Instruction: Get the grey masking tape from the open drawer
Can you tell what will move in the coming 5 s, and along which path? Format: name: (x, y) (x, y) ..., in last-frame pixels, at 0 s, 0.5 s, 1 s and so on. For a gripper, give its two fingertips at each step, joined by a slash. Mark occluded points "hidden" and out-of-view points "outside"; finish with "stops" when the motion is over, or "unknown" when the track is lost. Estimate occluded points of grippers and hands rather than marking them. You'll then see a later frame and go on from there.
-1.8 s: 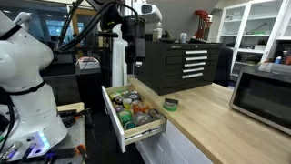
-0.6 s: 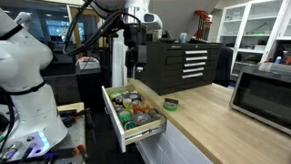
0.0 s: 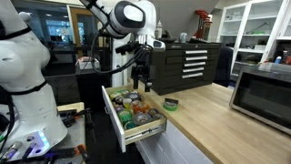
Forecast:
gripper: (148, 91)/(137, 89) (154, 94)/(142, 92) (155, 94)/(143, 92) (154, 95)/(142, 92) (152, 100)/(141, 97) (151, 101)/(139, 99) (151, 104)/(140, 101) (150, 104)/(139, 101) (150, 103)/(139, 100) (150, 103)/(139, 100) (147, 108)/(136, 104)

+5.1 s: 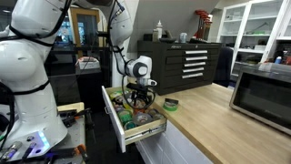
gripper: (146, 109)/(136, 106) (145, 114)/(134, 110) (144, 116)/(134, 113) (143, 115)/(134, 112) (142, 116)/(133, 112) (142, 117)/(133, 113) (141, 118)/(132, 114) (140, 120)/(131, 115) (138, 120)/(133, 118) (138, 120)/(135, 118) (136, 119)/(133, 117)

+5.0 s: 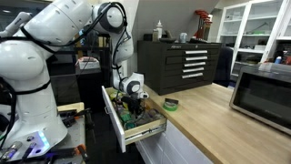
large grey tape roll: (142, 119) (141, 117) (141, 115) (142, 113) (142, 111) (146, 105) (150, 100) (157, 99) (166, 101) (177, 106) (186, 108)
gripper: (136, 119)/(133, 117) (137, 115)/(133, 113) (137, 113)/(133, 112) (137, 114)/(133, 112) (139, 110)/(135, 109) (142, 103)/(138, 102) (144, 97)/(140, 97) (153, 98)/(149, 97) (162, 99)/(157, 98) (173, 104)/(168, 102) (181, 105)/(176, 103)

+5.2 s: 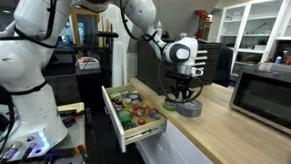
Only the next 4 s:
gripper: (183, 105)/(178, 103) (184, 103)/(178, 101) (183, 104)/(177, 102) (183, 106)/(178, 104) (186, 107)/(179, 104) (192, 103)/(179, 98) (197, 102)/(183, 98) (199, 102)/(185, 97) (199, 108)/(185, 101)

